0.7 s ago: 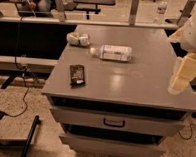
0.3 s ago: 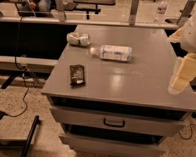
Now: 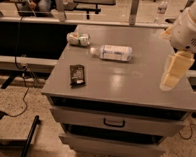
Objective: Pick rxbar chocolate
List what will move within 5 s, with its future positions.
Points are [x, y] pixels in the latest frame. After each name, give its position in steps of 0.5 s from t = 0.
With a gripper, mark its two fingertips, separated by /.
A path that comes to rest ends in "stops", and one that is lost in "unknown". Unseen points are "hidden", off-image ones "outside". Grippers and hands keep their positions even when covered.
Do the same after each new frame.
robot gripper: [165, 89]/[160, 37] [136, 75]/[129, 30] [116, 68]/[108, 26] [104, 65]/[96, 25] [94, 73]/[88, 33] [85, 83]/[80, 43] [80, 87]/[77, 51] [79, 89]/[76, 56] [77, 90]/[76, 62] [76, 85]/[75, 69] [76, 83]/[75, 66]

